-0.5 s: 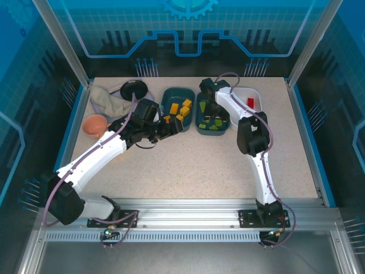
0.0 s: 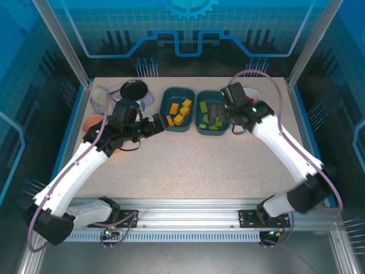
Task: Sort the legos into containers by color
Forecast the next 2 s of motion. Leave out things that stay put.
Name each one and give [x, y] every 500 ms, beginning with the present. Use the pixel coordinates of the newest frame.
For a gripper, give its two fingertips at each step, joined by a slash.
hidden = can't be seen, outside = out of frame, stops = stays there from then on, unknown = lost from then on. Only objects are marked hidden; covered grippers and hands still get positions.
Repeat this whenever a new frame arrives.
robot's left gripper: [148, 131]/[166, 123] [118, 142]/[140, 140] [116, 137]/[135, 134] [117, 134]/[136, 132] [118, 131]/[137, 129]
robot's right gripper: [213, 113]/[236, 113] [246, 147]/[268, 148] [243, 137]/[262, 137] [237, 130]/[256, 128] [237, 130]/[256, 127]

